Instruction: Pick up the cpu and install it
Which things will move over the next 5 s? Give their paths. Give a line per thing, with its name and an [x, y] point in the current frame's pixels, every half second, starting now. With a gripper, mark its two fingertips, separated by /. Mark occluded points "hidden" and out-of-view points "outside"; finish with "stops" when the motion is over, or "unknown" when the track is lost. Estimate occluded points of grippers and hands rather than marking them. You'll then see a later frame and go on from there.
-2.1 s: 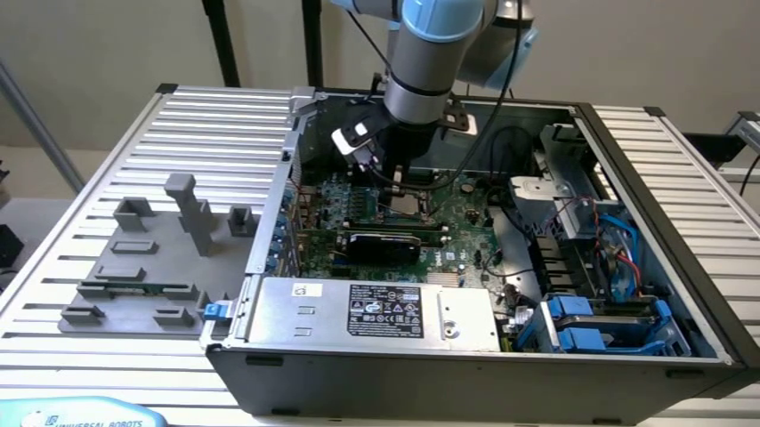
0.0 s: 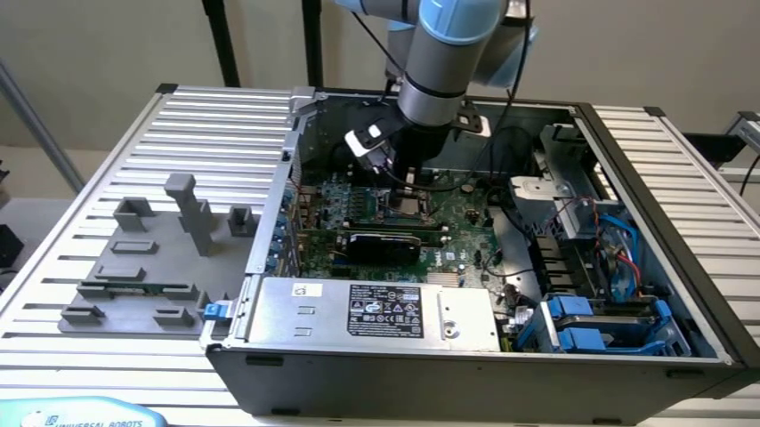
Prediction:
gripper: [394, 205]/[394, 204] [394, 208]/[394, 207] [396, 208]/[396, 208] [396, 209]/[396, 209] [396, 211]/[396, 211] [396, 212]/[396, 211] [397, 207]/[397, 207] [398, 199]/[398, 199] [401, 190]/[401, 190] [412, 185]/[412, 185] [427, 183]/[426, 182]

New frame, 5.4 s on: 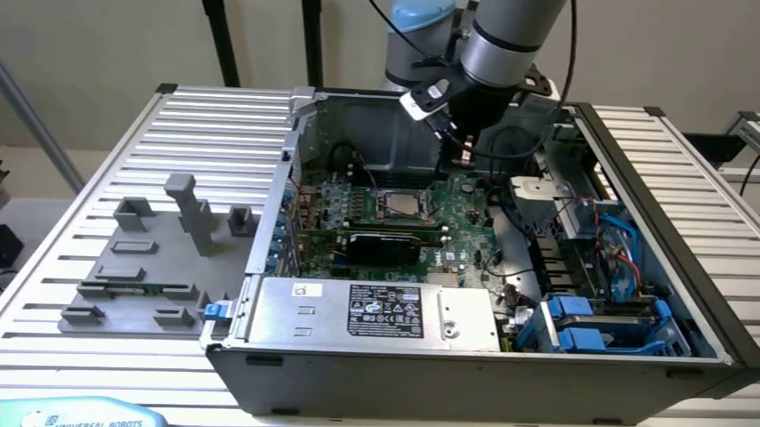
metal CPU socket load plate: [431, 192] [431, 192] [431, 192] [431, 192] [430, 192] [429, 191] [424, 193] [418, 197] [411, 200] [405, 203] [403, 204]
gripper: [439, 180]/[439, 179] [454, 178]/[454, 178] [468, 178]/[468, 178] [469, 183]/[469, 182] [463, 187]/[463, 187] [454, 188]/[454, 187] [445, 187]/[445, 187] [432, 188]/[432, 188] [419, 190]/[419, 189] [404, 192]/[404, 192] [389, 194]/[389, 194]

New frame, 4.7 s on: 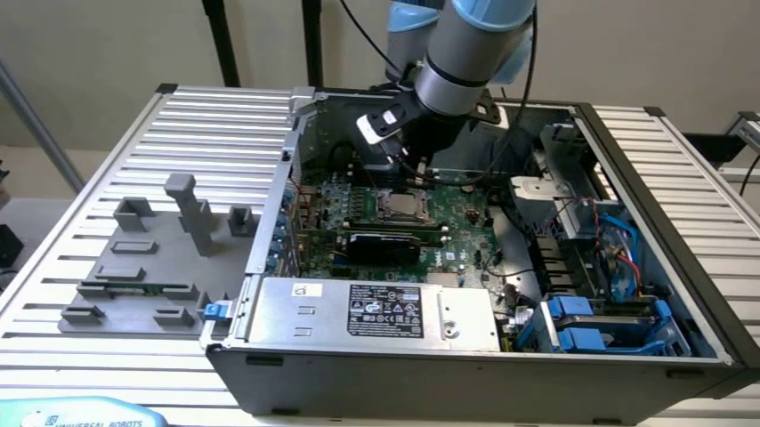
gripper: [398, 193]/[398, 192] [383, 194]/[383, 194] [369, 194]/[369, 194] [354, 193]/[354, 192] [351, 188]/[351, 187] [351, 183]/[351, 183] stops

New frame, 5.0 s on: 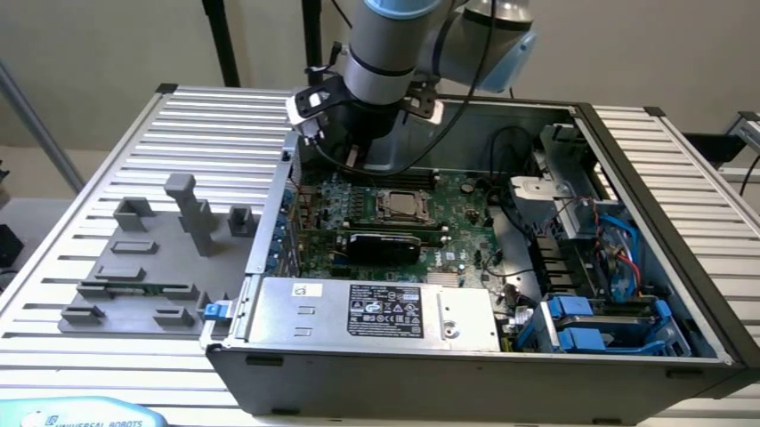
gripper: [349, 180]/[349, 180] [351, 179]/[351, 178] [352, 177]/[352, 177] [354, 176]/[354, 176] [355, 175]/[355, 175] [353, 171]/[354, 170] [351, 168]/[351, 168] [349, 167]/[349, 167] [351, 165]/[351, 165] stops

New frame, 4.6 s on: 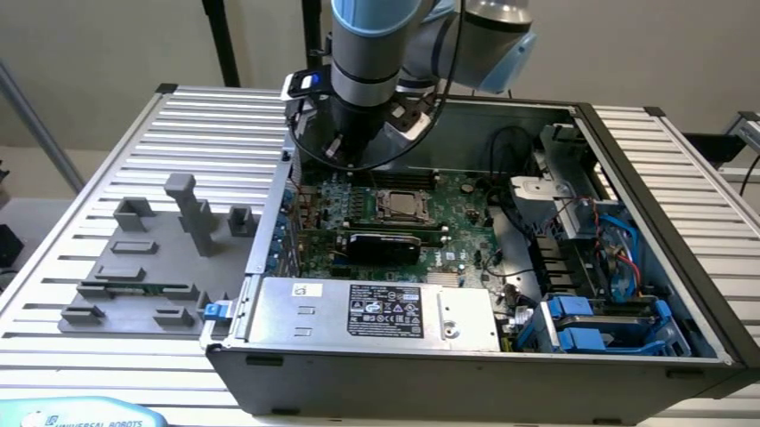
thin metal socket lever: [369, 177] [372, 176] [375, 174] [382, 175] [387, 176] [389, 178] [390, 179] [390, 179] [391, 180] [393, 182] [394, 185]
gripper: [353, 162]/[353, 162] [356, 160]/[356, 160] [362, 159]/[362, 158] [373, 159]/[373, 159] [386, 160]/[386, 160] [387, 162]/[387, 162] [386, 166]/[386, 166] [386, 168]/[386, 168] [384, 171]/[385, 171] [384, 175]/[384, 175] [383, 179]/[384, 179]

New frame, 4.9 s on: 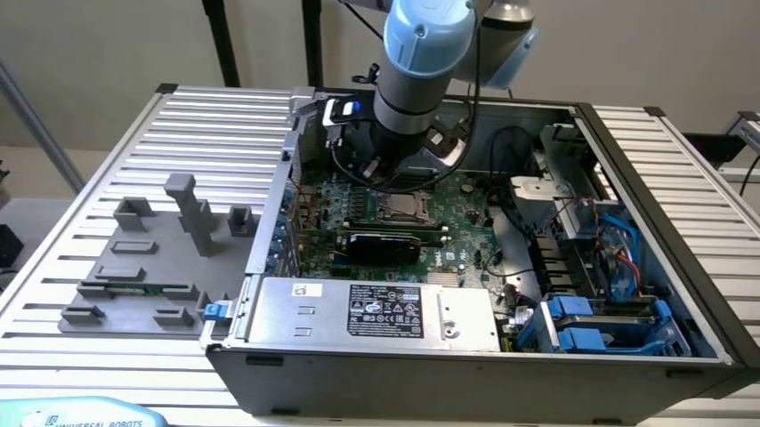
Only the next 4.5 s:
gripper: [384, 178]/[384, 178] [383, 180]/[384, 180] [386, 181]/[386, 181] [391, 182]/[392, 181] [396, 182]/[396, 182] [395, 183]/[395, 183] [394, 182]/[395, 182] [394, 182]/[394, 182] [396, 182]/[396, 182] [400, 183]/[401, 183]

